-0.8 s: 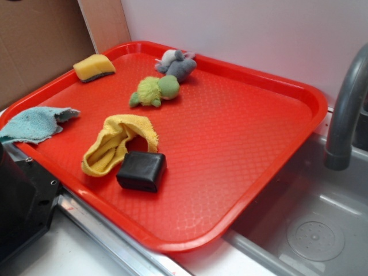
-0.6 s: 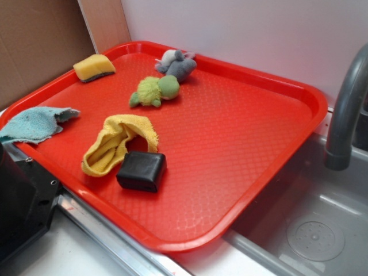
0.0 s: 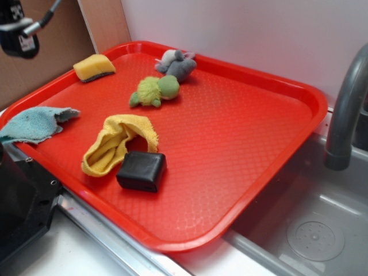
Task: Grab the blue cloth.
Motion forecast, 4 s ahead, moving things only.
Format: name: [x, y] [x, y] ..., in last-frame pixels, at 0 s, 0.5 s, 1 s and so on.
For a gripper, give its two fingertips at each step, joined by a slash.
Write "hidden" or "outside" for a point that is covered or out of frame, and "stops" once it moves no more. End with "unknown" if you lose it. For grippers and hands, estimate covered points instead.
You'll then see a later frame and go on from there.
blue cloth: [36, 124] [36, 124] [39, 125] [42, 126] [43, 126] [44, 127] [43, 128] [37, 138] [26, 94]
robot's right gripper: outside/[26, 57] [4, 91]/[33, 100] [28, 123]/[50, 138] [33, 101]/[56, 111] [33, 101]/[56, 112] [55, 110]/[69, 126] [65, 122]/[74, 134] [62, 135]/[66, 140] [38, 98]/[43, 102]

